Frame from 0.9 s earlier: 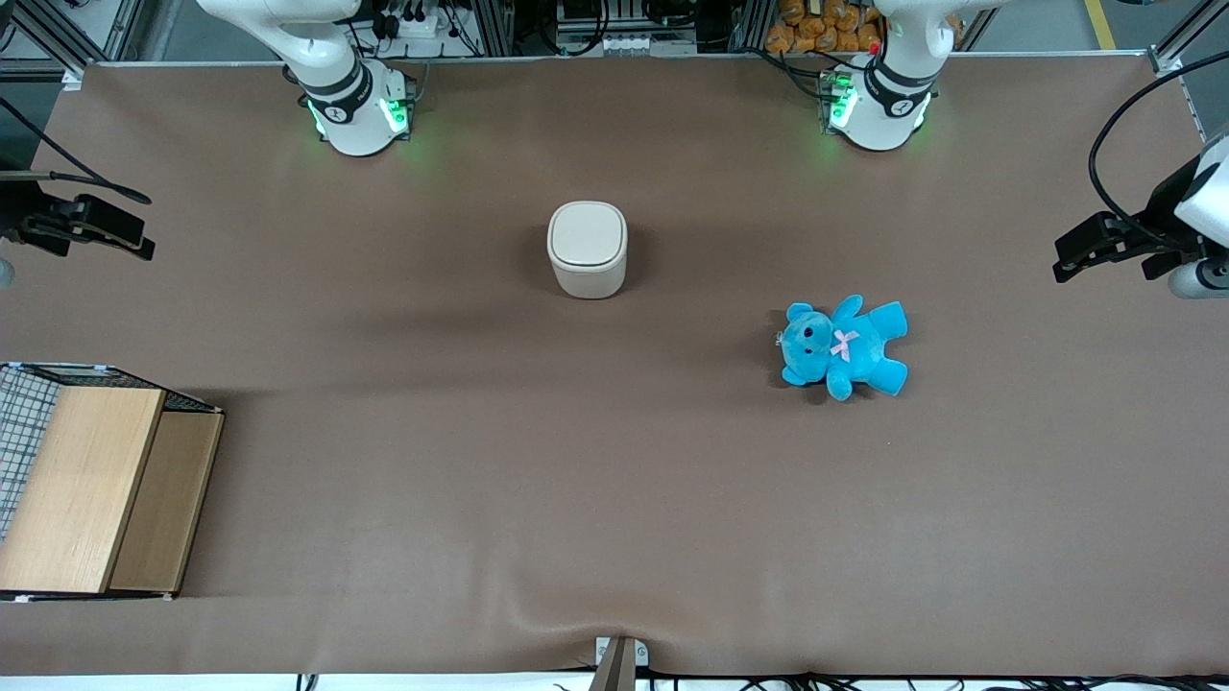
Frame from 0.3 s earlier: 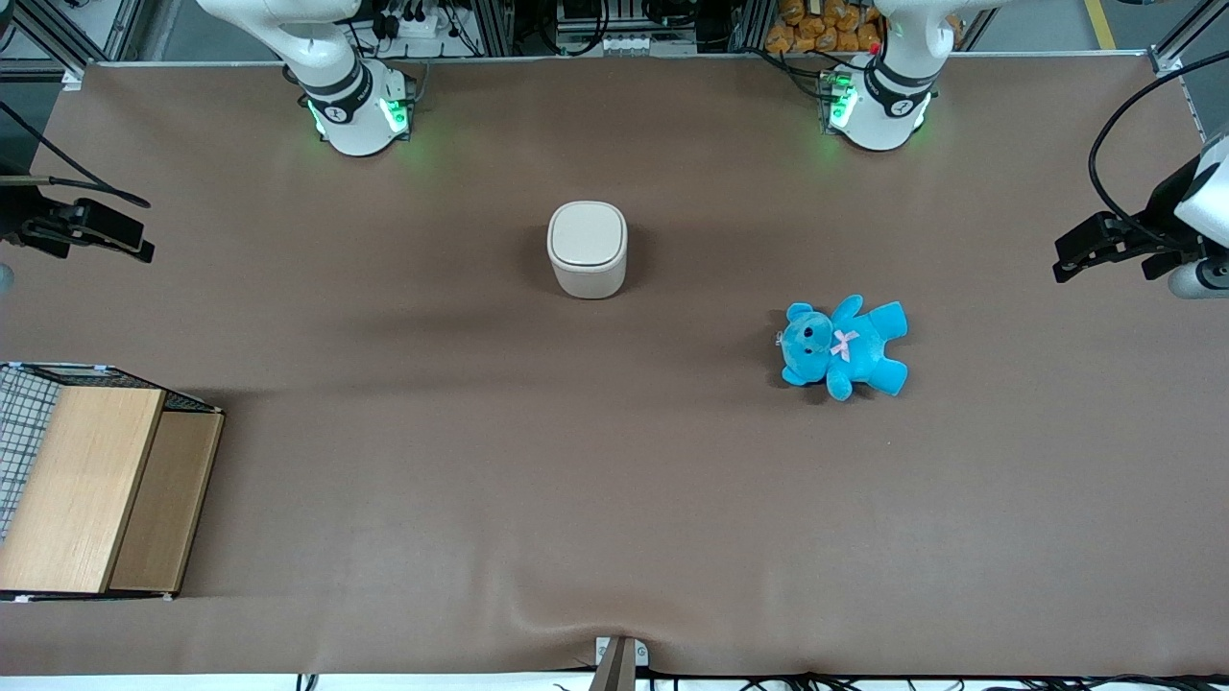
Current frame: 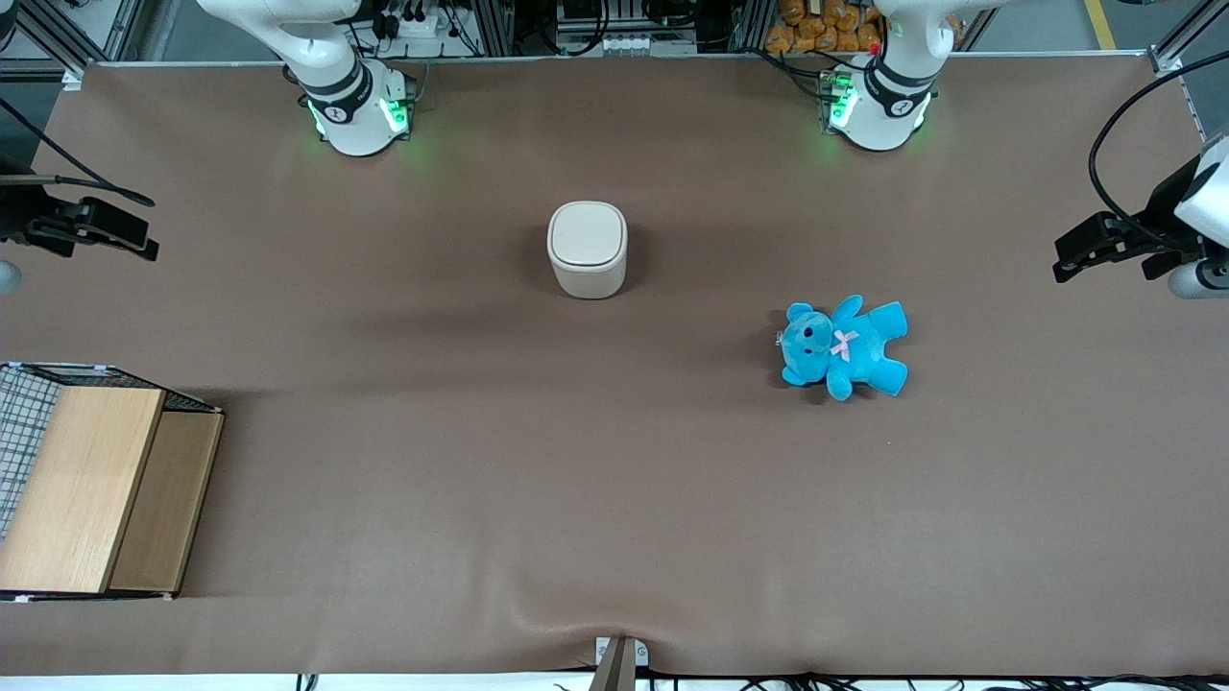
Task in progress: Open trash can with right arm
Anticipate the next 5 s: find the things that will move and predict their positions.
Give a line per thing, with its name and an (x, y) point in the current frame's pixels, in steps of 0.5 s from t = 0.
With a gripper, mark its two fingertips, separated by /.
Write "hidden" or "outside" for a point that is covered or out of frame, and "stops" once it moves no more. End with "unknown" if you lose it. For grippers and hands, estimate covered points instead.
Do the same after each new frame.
gripper: (77, 250)/(154, 253) (151, 249)/(226, 248) (276, 252)/(336, 254) (392, 255)/(421, 257) (485, 245)/(485, 245) (536, 244)/(536, 244) (553, 241)/(553, 241) (563, 228)/(563, 228) (564, 229)/(564, 229) stops

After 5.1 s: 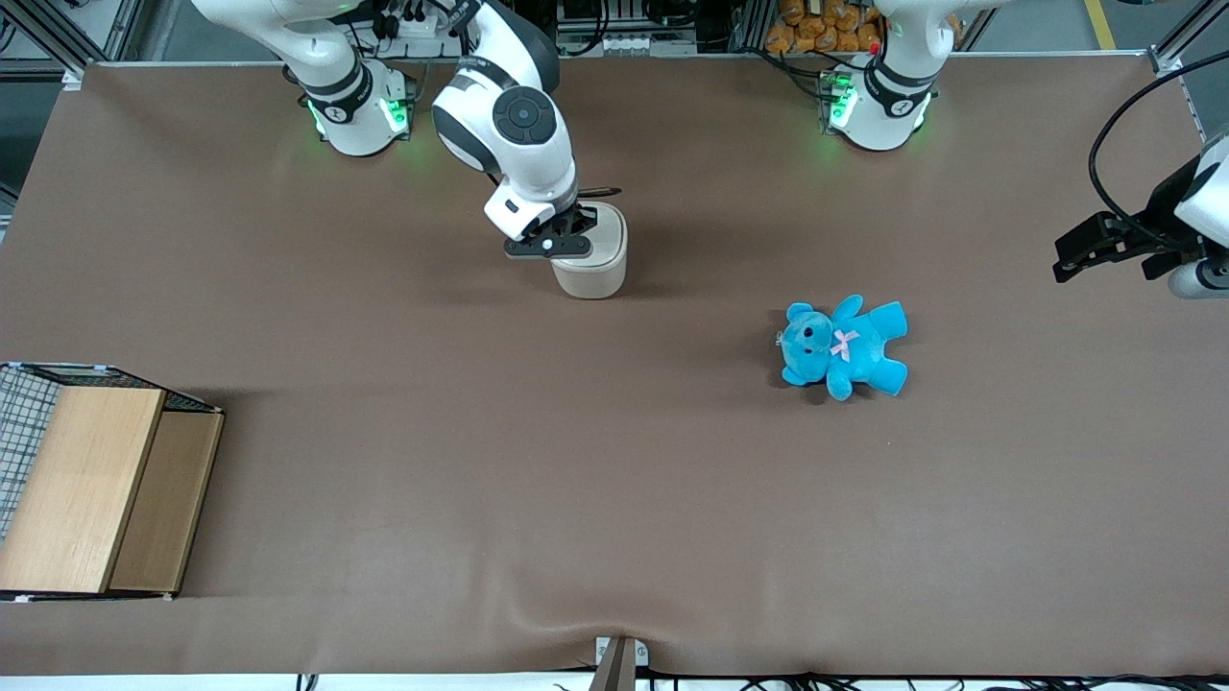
gripper: (562, 239)/(563, 239) (569, 230)/(569, 230) (582, 209)/(602, 211) (484, 212)/(545, 230) (388, 235)/(454, 254) (231, 248)/(304, 256) (118, 242)/(196, 244) (57, 238)/(135, 237) (32, 250)/(112, 248) stops

